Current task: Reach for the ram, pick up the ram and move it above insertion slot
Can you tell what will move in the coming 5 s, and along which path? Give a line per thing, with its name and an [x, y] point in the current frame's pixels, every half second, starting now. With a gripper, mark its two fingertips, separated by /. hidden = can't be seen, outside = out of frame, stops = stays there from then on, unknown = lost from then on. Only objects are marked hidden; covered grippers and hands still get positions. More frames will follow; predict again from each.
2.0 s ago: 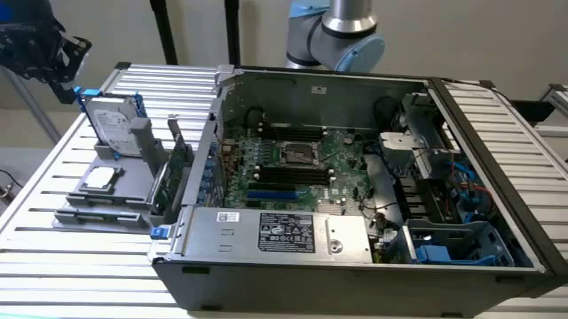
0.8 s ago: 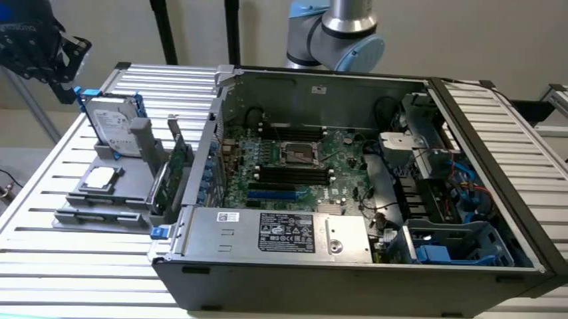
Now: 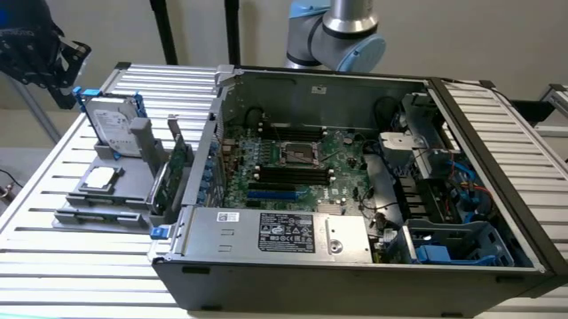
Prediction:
gripper: [69, 105]/[69, 105] [69, 112]/[69, 112] [68, 121]/[68, 121] [67, 130]/[66, 130] [66, 139]/[66, 139] stops

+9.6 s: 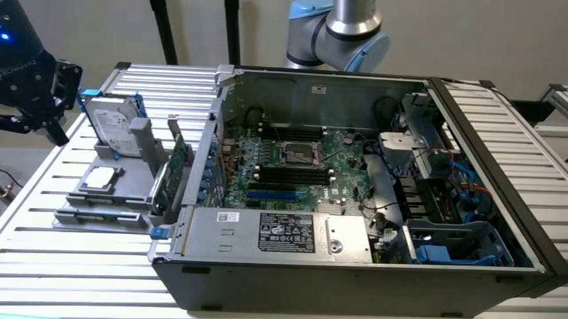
gripper: [61, 142]/[60, 142] [61, 142]/[60, 142] [60, 143]/[60, 143] [60, 143]/[60, 144] [61, 144]/[61, 144] [63, 142]/[59, 146] [68, 141]/[58, 152] [71, 146]/[61, 157] [74, 151]/[64, 161] [77, 155]/[67, 166] [80, 159]/[70, 170]

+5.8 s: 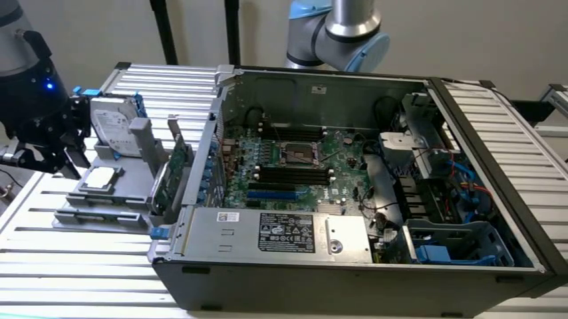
gripper: [83, 167]/[75, 177] [85, 172]/[77, 183] [87, 177]/[79, 188] [88, 183]/[80, 194] [89, 189]/[82, 200] [91, 193]/[83, 204] [93, 197]/[86, 208] [96, 200]/[89, 211] [98, 203]/[91, 214] [100, 206]/[93, 217] [102, 209]/[96, 219]

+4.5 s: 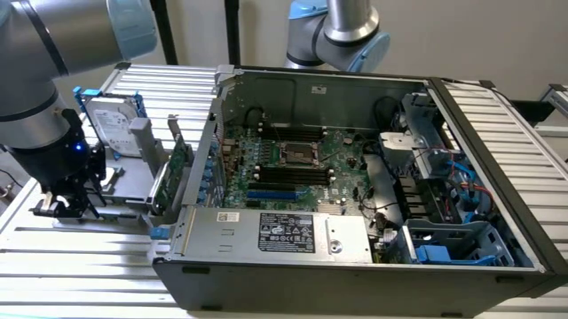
gripper: [100, 206]/[93, 217] [102, 209]/[96, 219] [103, 209]/[97, 220] [105, 211]/[99, 222] [106, 212]/[100, 223] stops

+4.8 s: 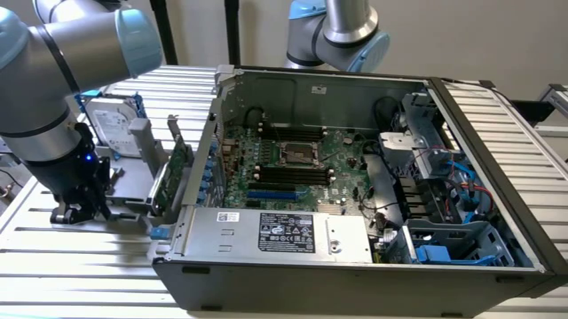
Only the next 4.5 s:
green RAM stick: [98, 216] [98, 215] [98, 212] [96, 209] [95, 206] [93, 201] [90, 195] [91, 185] [94, 176] [98, 166]
gripper: [104, 217]/[103, 219] [105, 215]/[104, 217] [104, 214]/[103, 215] [103, 211]/[102, 213] [101, 207]/[100, 209] [98, 201]/[97, 203] [95, 194]/[94, 196] [94, 185]/[93, 187] [96, 176]/[95, 178] [102, 166]/[101, 168]

